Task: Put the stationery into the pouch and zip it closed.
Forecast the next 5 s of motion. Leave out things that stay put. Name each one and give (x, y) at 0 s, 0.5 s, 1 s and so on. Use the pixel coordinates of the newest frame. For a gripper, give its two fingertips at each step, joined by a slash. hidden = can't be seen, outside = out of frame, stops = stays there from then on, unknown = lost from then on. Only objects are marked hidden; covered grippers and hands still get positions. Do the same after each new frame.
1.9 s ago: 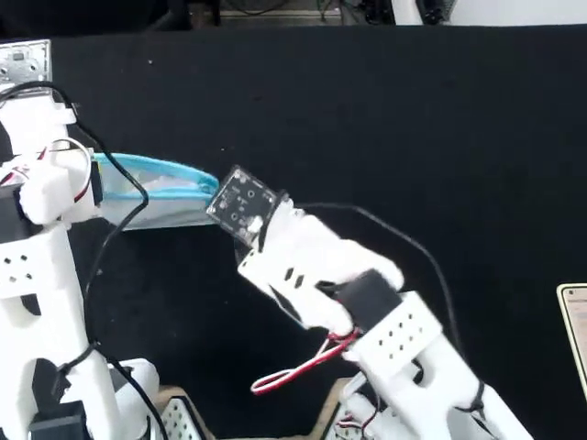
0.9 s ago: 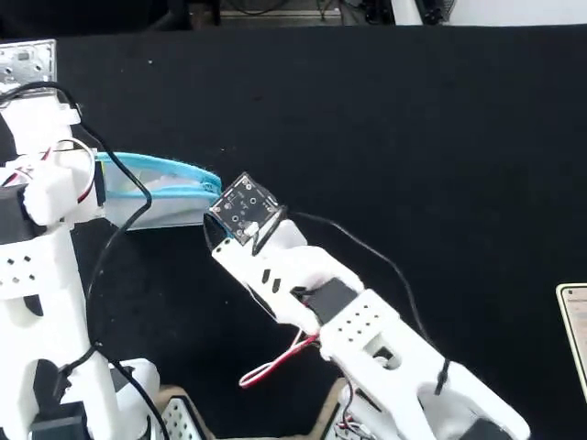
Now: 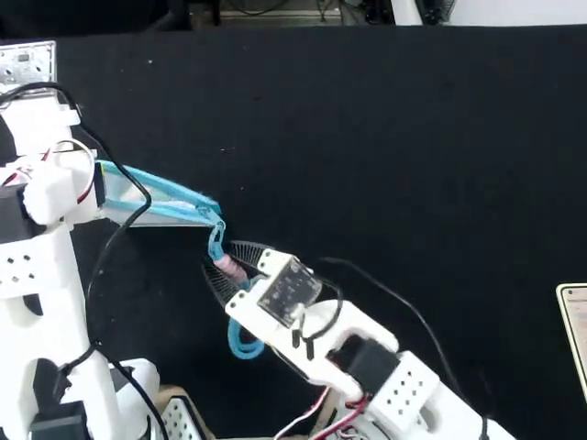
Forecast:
translucent pouch with blue zipper: (153, 196) (153, 194) (158, 189) (161, 208) (158, 206) (156, 204) (154, 201) (153, 208) (149, 215) stops
left gripper: (93, 176)/(101, 174) (93, 178)/(101, 176) (95, 169)/(105, 166) (61, 147)/(105, 139) (70, 190)/(116, 187) (80, 220)/(126, 219) (91, 198)/(129, 197) (86, 205)/(126, 200) (102, 225)/(153, 226) (108, 235)/(164, 236) (114, 245)/(175, 246)
right gripper: (203, 259)/(224, 242) (213, 234)/(229, 222) (198, 200)/(214, 189) (180, 168)/(194, 157) (190, 163)/(205, 152) (195, 166)/(209, 155) (183, 198)/(196, 185) (183, 211)/(195, 197) stops

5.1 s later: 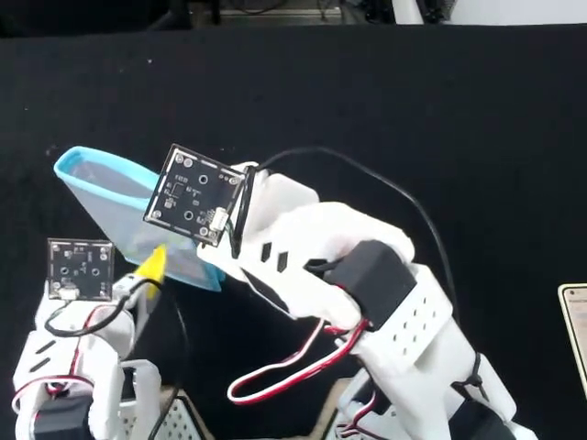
translucent pouch with blue zipper: (146, 217) (144, 215) (134, 207) (129, 214) (133, 212) (137, 216) (137, 222) (136, 222) (134, 223) (133, 224) (118, 220)
left gripper: (108, 244)/(164, 244) (109, 247)/(174, 257) (121, 219)/(183, 235) (116, 237)/(178, 250) (102, 258)/(154, 259) (77, 272)/(138, 267) (102, 273)/(172, 281) (138, 263)/(203, 281) (133, 259)/(194, 275) (128, 255)/(184, 269) (84, 259)/(142, 263)
right gripper: (183, 214)/(195, 200) (180, 209)/(192, 195) (180, 209)/(192, 195) (178, 210)/(190, 196) (176, 210)/(188, 196) (177, 210)/(189, 196) (177, 210)/(189, 196) (177, 210)/(189, 196) (177, 210)/(188, 197) (176, 211)/(188, 197) (165, 228)/(176, 214)

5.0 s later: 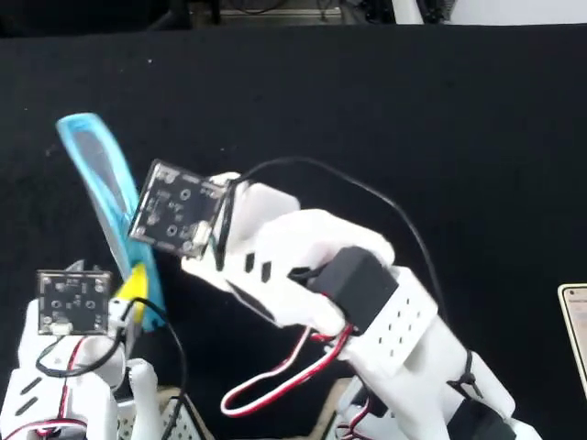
translucent pouch with blue zipper: (118, 220) (123, 225) (125, 226) (126, 226) (125, 226) (139, 215) (162, 217) (173, 224) (177, 230) stops
left gripper: (84, 259)/(142, 263) (72, 287)/(133, 283) (53, 294)/(121, 284) (87, 281)/(152, 285) (111, 251)/(167, 259) (128, 247)/(154, 250) (156, 240)/(171, 251) (182, 239)/(194, 251) (198, 240)/(208, 252) stops
right gripper: (165, 228)/(176, 214) (162, 233)/(173, 219) (162, 233)/(173, 219) (162, 233)/(173, 219) (162, 233)/(173, 219) (167, 227)/(179, 213) (222, 220)/(234, 206) (255, 209)/(267, 192) (276, 193)/(289, 174) (289, 178)/(301, 161) (295, 173)/(308, 159)

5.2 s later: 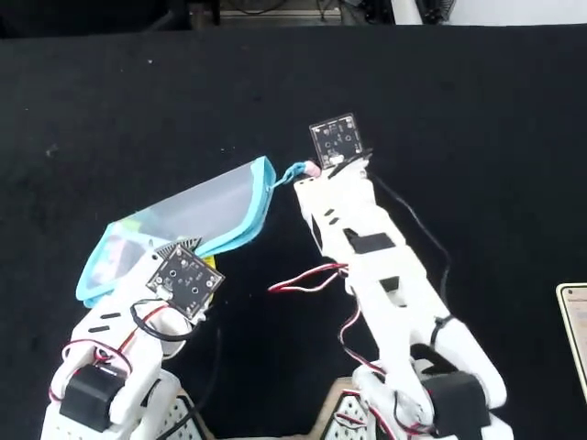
translucent pouch with blue zipper: (178, 231) (176, 228) (172, 228) (169, 233) (160, 231) (156, 234) stops
light blue pen: (140, 239) (140, 239) (137, 240) (135, 244) (130, 246) stops
left gripper: (202, 237)/(212, 250) (198, 236)/(208, 249) (189, 240)/(199, 251) (181, 250)/(190, 261) (165, 251)/(174, 263) stops
right gripper: (297, 171)/(310, 159) (294, 177)/(306, 165) (262, 211)/(276, 200) (256, 208)/(275, 196) (252, 210)/(277, 193) (239, 222)/(264, 195) (241, 221)/(273, 193) (233, 229)/(264, 203) (232, 228)/(260, 207) (242, 217)/(262, 199) (253, 205)/(264, 190)

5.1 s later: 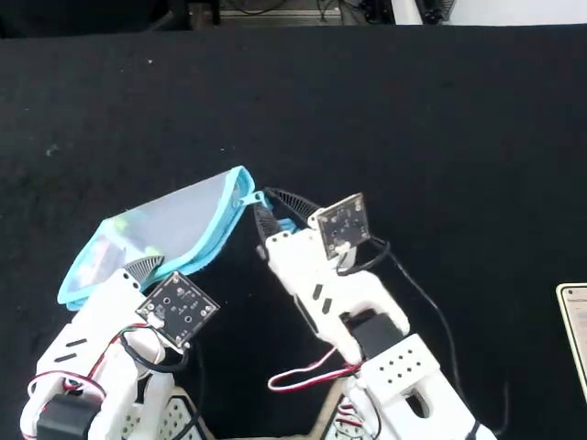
translucent pouch with blue zipper: (158, 236) (158, 237) (159, 237) (158, 232) (157, 225) (142, 193) (129, 148) (157, 155) (183, 178) (191, 188) (201, 199)
black and green marker: (137, 238) (139, 238) (139, 238) (137, 237) (133, 235) (131, 234) hidden hidden (174, 168) (183, 172) hidden
light blue pen: (128, 247) (129, 246) (129, 246) (128, 243) (126, 239) (125, 237) hidden hidden (170, 189) (181, 197) (198, 209)
left gripper: (165, 256)/(174, 268) (167, 256)/(176, 268) (169, 255)/(177, 267) (166, 249)/(175, 261) (162, 241)/(172, 254) (143, 213)/(156, 224) (132, 167)/(147, 172) (183, 151)/(197, 156) (235, 164)/(248, 169) (248, 188)/(260, 194) (234, 188)/(260, 186)
right gripper: (255, 203)/(264, 189) (263, 195)/(273, 181) (268, 185)/(278, 172) (266, 189)/(284, 174) (263, 197)/(291, 179) (269, 202)/(294, 187) (293, 196)/(305, 190) (312, 185)/(320, 182) stops

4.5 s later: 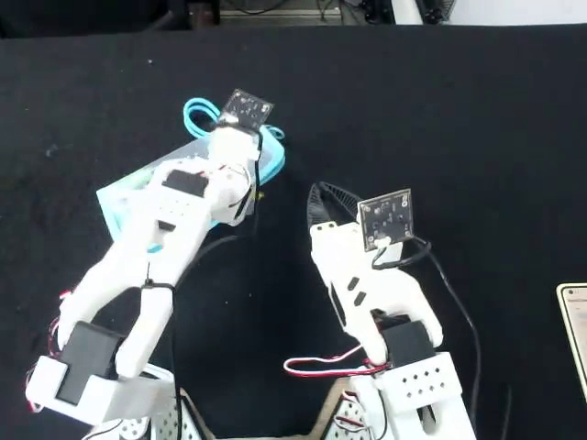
translucent pouch with blue zipper: (191, 188) (201, 199) stops
light blue pen: (181, 197) (198, 209) stops
left gripper: (248, 188)/(260, 194) (234, 188)/(260, 186) (186, 185)/(212, 184) (112, 218)/(131, 218) (80, 268)/(94, 267) (87, 287)/(97, 286) (99, 293)/(108, 291) (105, 292)/(114, 291) (112, 291)/(121, 291) (121, 291)/(130, 291) (127, 291)/(136, 291)
right gripper: (312, 185)/(320, 182) (312, 185)/(320, 182) (310, 186)/(318, 183) (308, 187)/(316, 185) (324, 208)/(332, 206) (356, 256)/(364, 255) (358, 286)/(366, 284) (359, 289)/(368, 288) stops

